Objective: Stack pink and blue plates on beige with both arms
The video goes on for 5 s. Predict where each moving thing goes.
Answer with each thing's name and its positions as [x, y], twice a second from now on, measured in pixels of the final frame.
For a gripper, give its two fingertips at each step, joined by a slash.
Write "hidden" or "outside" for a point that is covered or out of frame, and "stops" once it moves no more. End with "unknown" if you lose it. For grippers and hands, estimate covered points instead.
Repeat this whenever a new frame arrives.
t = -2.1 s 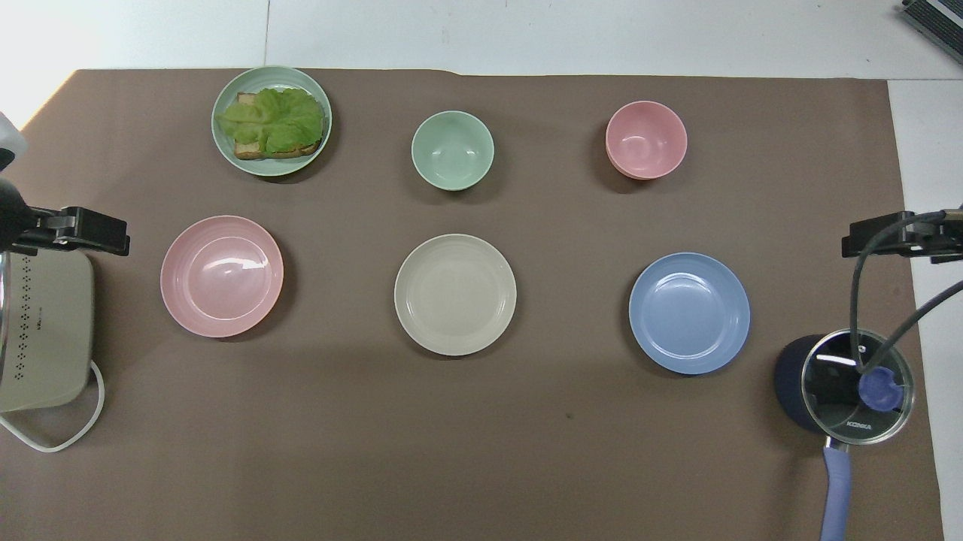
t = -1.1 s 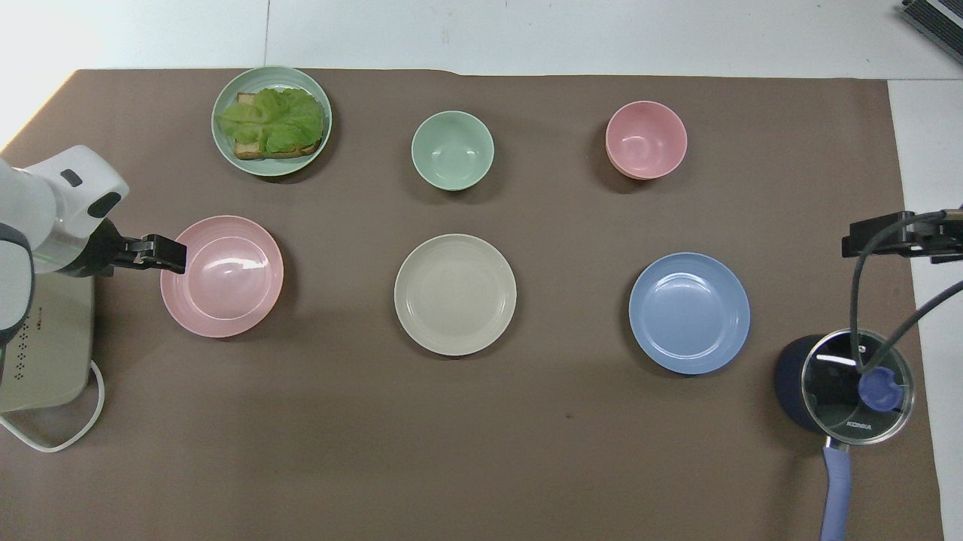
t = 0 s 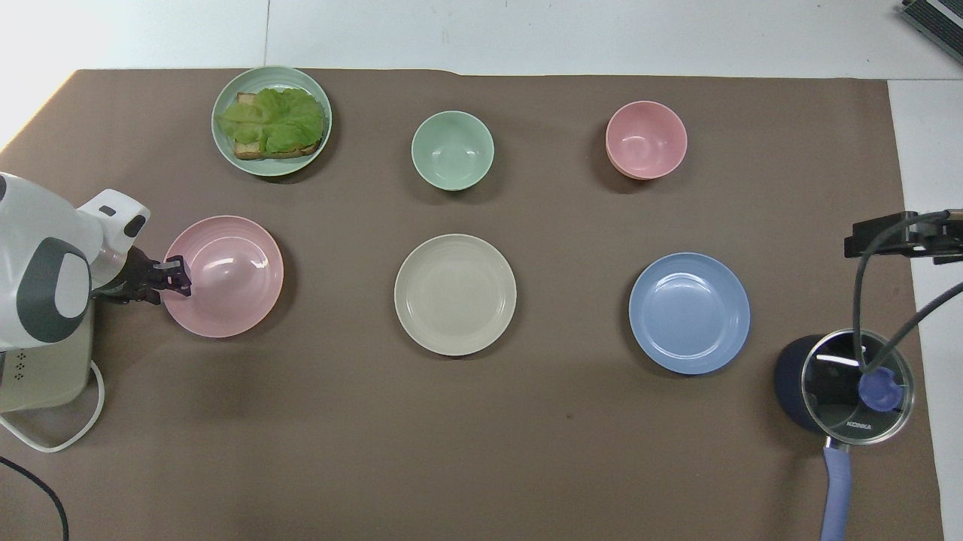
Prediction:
pink plate: [221, 275] [233, 278] [293, 276] [406, 291] [449, 296] stops
blue plate: [689, 313] [689, 313] [689, 313] [689, 313] [689, 313] [689, 313] [689, 313] [689, 313] [687, 313] [679, 306] [658, 287]
robot's left gripper: [185, 288]/[155, 297] [169, 295]/[166, 296] [221, 291]/[217, 292] [363, 305]/[360, 306] [396, 304]/[376, 309] [322, 251]/[263, 263] [181, 222]/[106, 224] [162, 225]/[81, 225] [148, 223]/[67, 225] stops
robot's right gripper: [935, 254]/[852, 248] [937, 254]/[853, 248] [937, 254]/[854, 248] [937, 254]/[854, 248] [938, 252]/[855, 246] [893, 240]/[819, 234] [819, 241]/[759, 239] [774, 282]/[722, 281] [747, 299]/[719, 301] [734, 301]/[727, 302] [717, 280]/[714, 280]

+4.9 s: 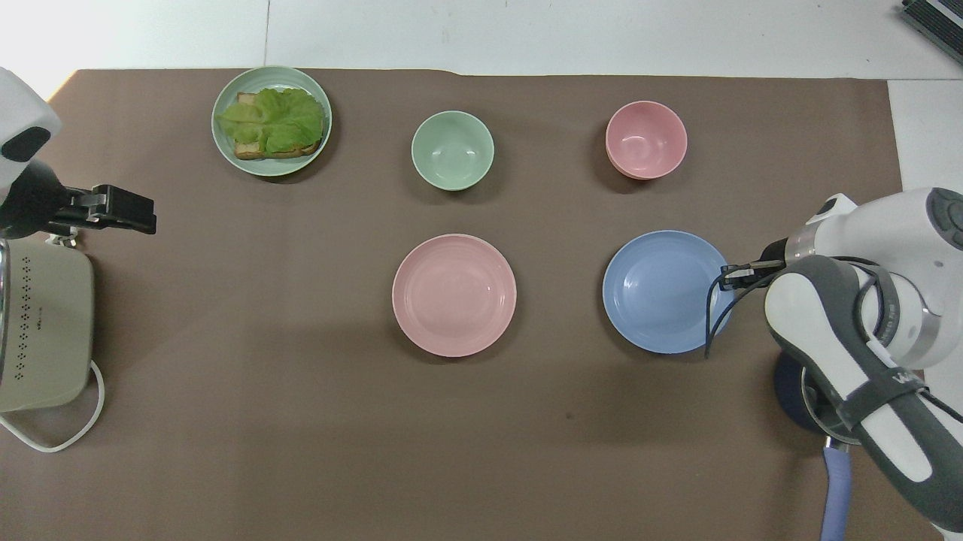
blue plate: [668, 292] [618, 269] [529, 256] [481, 264] [457, 283] [454, 293] stops
robot's right gripper: [724, 283]/[721, 283] [678, 263]/[675, 263] [591, 258]/[588, 257] [541, 269]/[538, 268] [517, 284]/[514, 284] [533, 287]/[495, 282] [590, 261]/[537, 249] [754, 222]/[689, 207] [849, 226]/[772, 212] [894, 236]/[808, 223] [918, 240]/[831, 234]

